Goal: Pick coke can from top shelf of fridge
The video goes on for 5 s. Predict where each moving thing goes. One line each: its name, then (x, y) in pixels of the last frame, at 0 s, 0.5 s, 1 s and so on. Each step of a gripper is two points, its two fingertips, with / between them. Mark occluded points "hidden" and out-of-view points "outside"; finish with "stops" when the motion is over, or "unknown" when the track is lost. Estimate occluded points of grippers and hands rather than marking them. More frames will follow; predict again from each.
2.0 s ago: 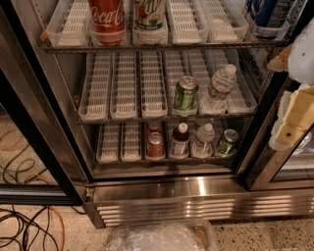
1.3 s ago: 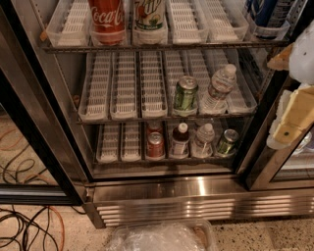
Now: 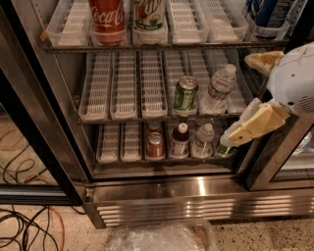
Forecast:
robot gripper: (222, 142)/(245, 59) (213, 138)/(238, 56) (204, 133)/(232, 52) (184, 119)/(226, 46) (166, 112)/(217, 49) (149, 107)/(206, 52) (134, 102)/(194, 45) (117, 99)/(180, 42) (105, 93)/(171, 37) (97, 87)/(164, 31) (91, 83)/(155, 26)

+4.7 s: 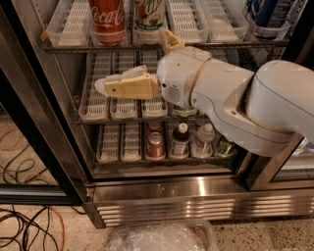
robot gripper: (96, 85)/(161, 29) (88, 81)/(152, 25) (80, 80)/(143, 22) (73, 80)/(137, 24) (73, 73)/(127, 27) (76, 65)/(119, 29) (74, 61)/(118, 26) (72, 55)/(119, 22) (72, 52)/(121, 21) (72, 50)/(122, 20) (70, 48)/(122, 18)

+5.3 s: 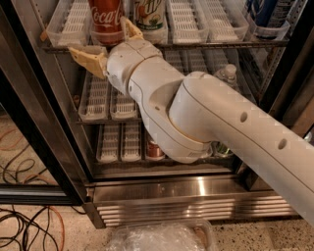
robot gripper: (68, 47)/(122, 18) (72, 44)/(125, 18) (76, 42)/(129, 18) (78, 36)/(131, 15) (78, 23)/(130, 6) (80, 14)/(128, 0) (85, 12)/(125, 1) (85, 12)/(124, 1) (85, 11)/(124, 1) (84, 11)/(124, 0) (82, 8)/(123, 0)

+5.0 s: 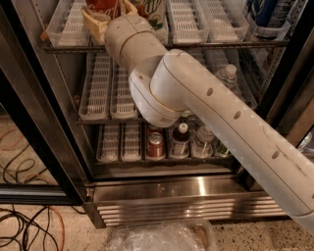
red Coca-Cola can: (105, 14) (103, 9) (104, 6) (105, 4) (107, 2) (104, 3) (103, 7) (101, 13) (103, 21) (108, 28) (116, 36)
robot gripper: (82, 8)/(123, 0) (80, 4)/(121, 0) (81, 2)/(121, 0) (82, 1)/(123, 0) (82, 0)/(124, 0) (79, 0)/(121, 0) (77, 1)/(120, 0) (74, 9)/(118, 0) (79, 20)/(119, 3) (86, 34)/(124, 9) (96, 49)/(132, 21)

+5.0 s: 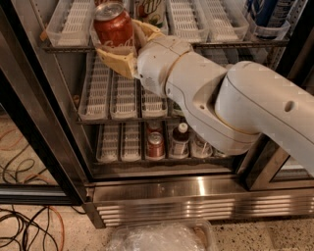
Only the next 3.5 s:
red Coca-Cola can: (116, 36) (124, 46) (133, 62) (131, 64) (125, 68) (115, 81) (100, 111) (104, 124)
robot gripper: (96, 49)/(132, 21) (104, 60)/(139, 30) (114, 77)/(149, 46) (111, 78)/(146, 46) (104, 82)/(139, 49) (94, 97)/(131, 62) (75, 128)/(117, 90) (78, 139)/(123, 101)

